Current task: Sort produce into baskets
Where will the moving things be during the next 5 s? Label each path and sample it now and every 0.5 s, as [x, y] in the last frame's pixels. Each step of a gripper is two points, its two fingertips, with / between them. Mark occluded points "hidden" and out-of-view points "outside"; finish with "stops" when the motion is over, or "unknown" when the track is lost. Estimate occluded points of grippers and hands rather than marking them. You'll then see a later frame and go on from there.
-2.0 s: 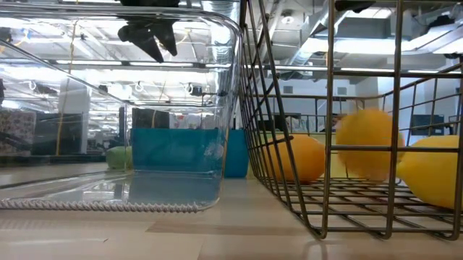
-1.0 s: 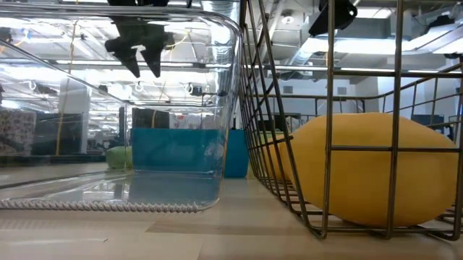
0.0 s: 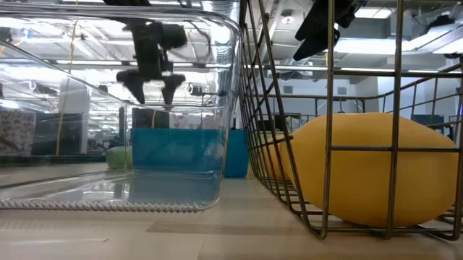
yellow lemon: hidden hidden hidden hidden hidden hidden [216, 92] [233, 100] [261, 114] [272, 119] [271, 120]
robot's left gripper: [145, 106]/[168, 109] [142, 126]/[168, 131] [138, 130]/[165, 135] [139, 139]/[166, 143] [142, 146]/[170, 149] [148, 147]/[166, 150] [182, 112]/[198, 109] [244, 86]/[257, 71] [254, 122]/[271, 112] [253, 127]/[271, 118] [252, 128]/[272, 117]
robot's right gripper: [299, 38]/[297, 60] [299, 38]/[297, 60] [299, 39]/[297, 60] [299, 39]/[297, 60] [300, 39]/[297, 60] [306, 44]/[302, 64] [302, 50]/[301, 68] [297, 56]/[300, 72] stops

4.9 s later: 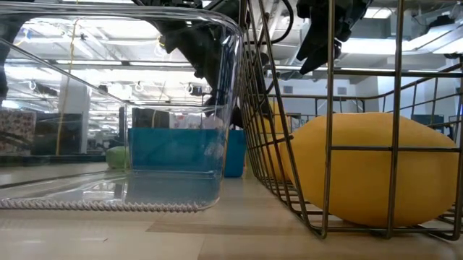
yellow lemon: hidden hidden hidden hidden hidden hidden hidden hidden [322, 95] [311, 91] [294, 104]
robot's left gripper: [252, 128]/[272, 118] [258, 118]/[279, 106] [270, 75]/[284, 64] [262, 79]/[275, 70] [262, 79]/[274, 71] [262, 79]/[274, 71] [259, 82]/[271, 74] [254, 78]/[265, 71] [236, 74]/[246, 68] [225, 71]/[234, 65] [218, 76]/[227, 69]
robot's right gripper: [299, 59]/[302, 74] [299, 71]/[306, 82] [315, 96]/[322, 97] [324, 102]/[335, 101] [327, 128]/[339, 126] [332, 137]/[335, 133] [333, 152]/[337, 145] [335, 146]/[338, 141] [328, 107]/[332, 106] [311, 82]/[306, 90] [298, 102]/[289, 109]

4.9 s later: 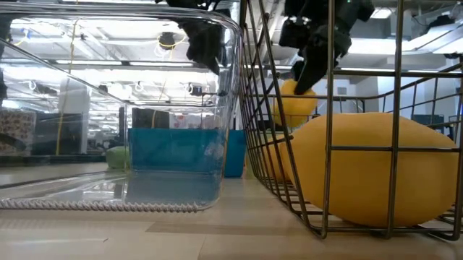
yellow lemon: [294, 103] [293, 109] [284, 139] [283, 143] hidden hidden hidden hidden hidden hidden hidden
light green gourd: [122, 158] [122, 158] [122, 158] [122, 158] [122, 158] [117, 158] [112, 158] [146, 124] [190, 93] [198, 100] hidden
robot's left gripper: [220, 74]/[230, 67] [203, 83]/[207, 78] [167, 103]/[161, 99] [140, 119]/[128, 117] [135, 142]/[117, 144] [129, 156]/[109, 161] [131, 160]/[117, 162] [144, 132]/[137, 132] [207, 90]/[206, 85] [214, 90]/[213, 84] [213, 93]/[212, 86]
robot's right gripper: [297, 96]/[290, 103] [295, 102]/[287, 109] [295, 103]/[286, 110] [293, 104]/[287, 111] [294, 83]/[288, 93] [303, 48]/[296, 63] [346, 60]/[332, 73] [364, 70]/[347, 82] [371, 76]/[356, 87] [393, 97]/[374, 106] [414, 105]/[389, 118]

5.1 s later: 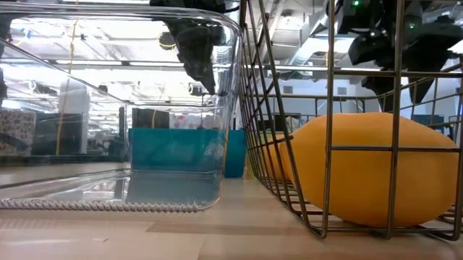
robot's right gripper: [418, 102]/[389, 116] outside/[417, 124] outside/[426, 137] outside/[434, 155] outside/[434, 158] outside/[438, 158] outside/[436, 153] outside/[449, 149] outside/[461, 165] outside outside

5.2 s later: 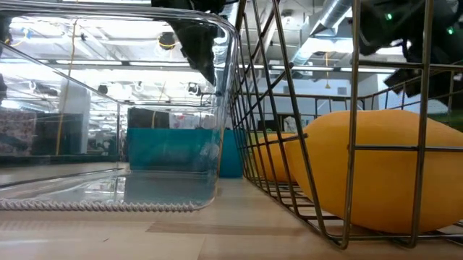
dark green cucumber: [441, 126] [412, 87] [305, 64] [251, 72] [238, 92] [236, 112] hidden hidden hidden hidden hidden
robot's left gripper: [216, 86]/[215, 81] [203, 75]/[201, 67] [184, 76]/[180, 67] [167, 68]/[163, 56] [148, 53]/[135, 34] [103, 21]/outside outside outside outside outside outside
robot's right gripper: outside [445, 89]/[431, 92] [317, 77]/[315, 79] [246, 82]/[248, 82] [232, 83]/[238, 85] [232, 84]/[239, 88] stops

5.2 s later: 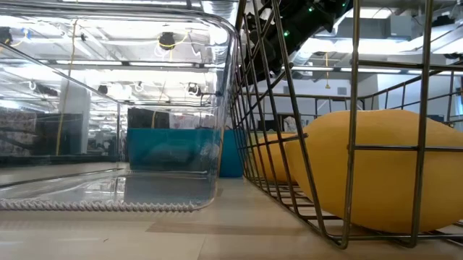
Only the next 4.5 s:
orange-red carrot: hidden hidden [43, 14] [88, 22] [145, 47] [179, 91] [135, 150] [120, 165] stops
robot's left gripper: outside outside outside outside [175, 24]/[170, 20] [211, 34]/[208, 22] [219, 48]/[215, 30] [213, 45]/[210, 35] [219, 77]/[219, 68] [215, 87]/[214, 79]
robot's right gripper: [233, 85]/[239, 88] [233, 85]/[239, 88] [234, 81]/[241, 85] [239, 66]/[246, 71] [246, 72]/[253, 76] [249, 76]/[256, 80] [262, 90]/[269, 92] [267, 95]/[274, 102] [252, 104]/[260, 112] [245, 114]/[255, 121]

